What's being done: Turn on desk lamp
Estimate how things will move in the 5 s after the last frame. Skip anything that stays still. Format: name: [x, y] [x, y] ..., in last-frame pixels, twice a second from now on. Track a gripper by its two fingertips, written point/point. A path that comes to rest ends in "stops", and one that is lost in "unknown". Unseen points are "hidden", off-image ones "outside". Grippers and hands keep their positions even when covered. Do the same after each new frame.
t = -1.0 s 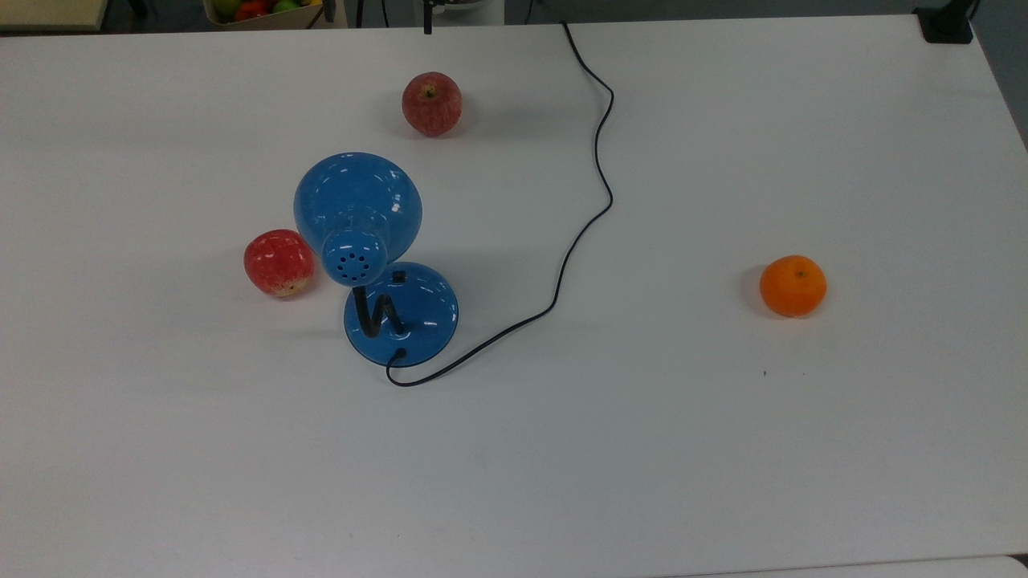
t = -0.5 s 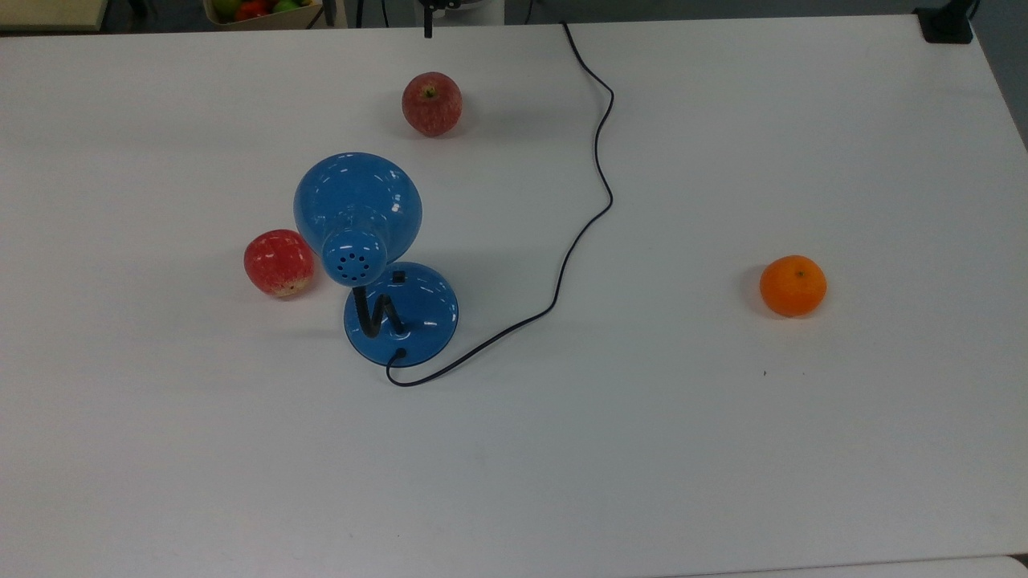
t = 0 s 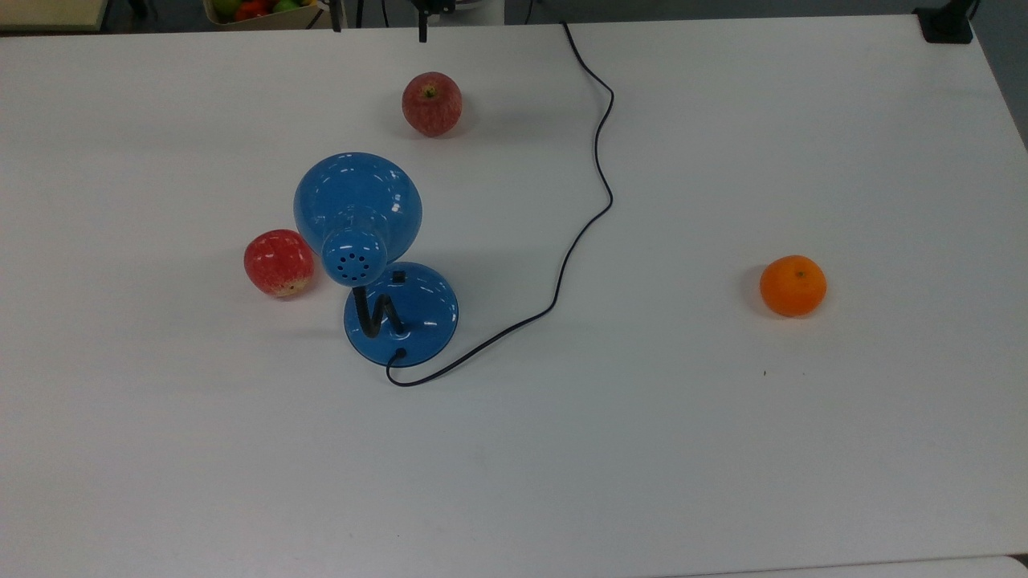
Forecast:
black two-finger gripper: [336, 31]/[422, 42] [376, 49]/[387, 51] [383, 92]/[391, 93] [395, 171]/[401, 171] [394, 238]/[400, 238] [395, 275]/[402, 275] [395, 283]/[403, 283] [396, 286]/[403, 286] [395, 283]/[403, 283] [390, 231]/[397, 231] [378, 139]/[392, 141]

